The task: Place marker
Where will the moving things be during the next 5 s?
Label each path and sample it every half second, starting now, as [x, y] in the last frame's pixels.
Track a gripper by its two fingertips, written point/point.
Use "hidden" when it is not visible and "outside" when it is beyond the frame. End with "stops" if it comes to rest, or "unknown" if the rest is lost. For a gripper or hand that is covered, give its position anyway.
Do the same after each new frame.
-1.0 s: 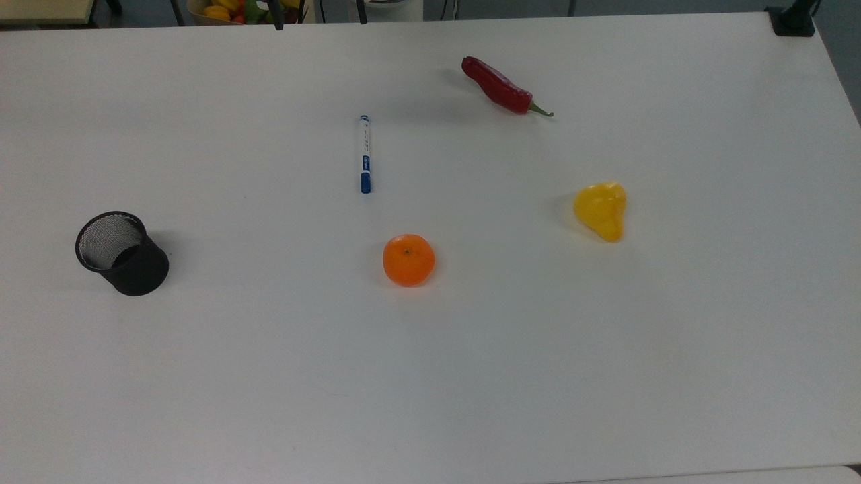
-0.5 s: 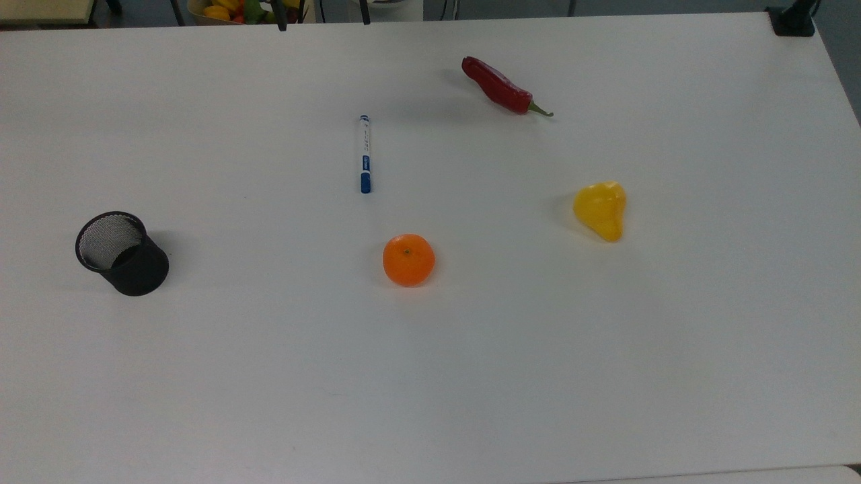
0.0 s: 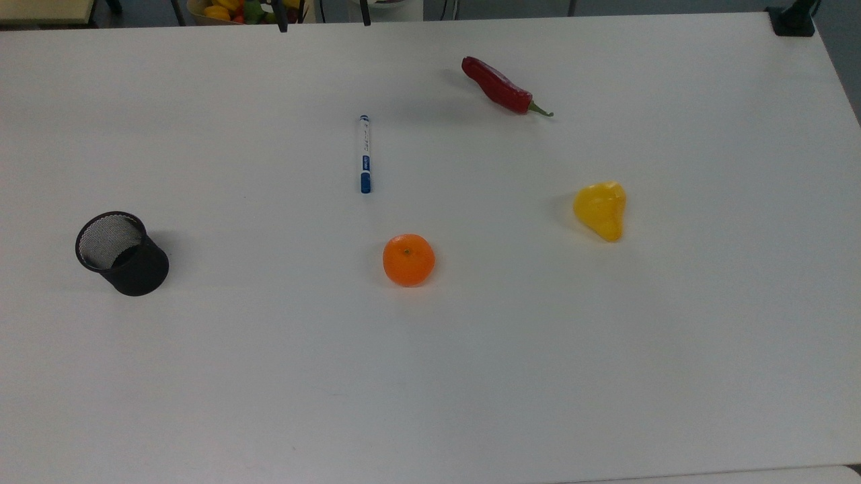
white marker with blue cap: [365, 155] [365, 155] [365, 155] [365, 155] [365, 155] [365, 155] [365, 155] [359, 155] [354, 155] [351, 151] [338, 113]
black robot gripper: [284, 31]/[367, 24] [296, 50]/[375, 41] [307, 64]/[381, 54] [318, 80]/[386, 71] [321, 111]/[386, 106] [329, 147]/[391, 144] [329, 171]/[386, 169] [340, 178]/[369, 178] [346, 179]/[360, 179] [343, 176]/[358, 176] [330, 136]/[345, 138]

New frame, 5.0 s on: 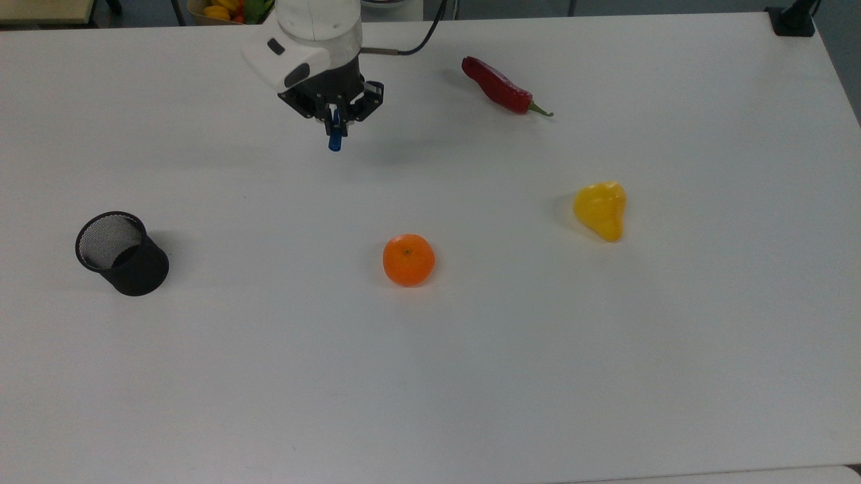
white marker with blue cap: [338, 112] [336, 64] [282, 46] [162, 105] [78, 170] [53, 211] [68, 234] [95, 252] [113, 256] stops
black robot gripper: [330, 134]/[344, 136] [324, 83]/[341, 85] [262, 62]/[280, 67] [138, 115]/[154, 122] [50, 174]/[64, 182] [26, 212]/[38, 220] [41, 235]/[53, 243] [44, 232]/[74, 250] [38, 200]/[89, 230] [38, 147]/[98, 175] [120, 33]/[186, 46]

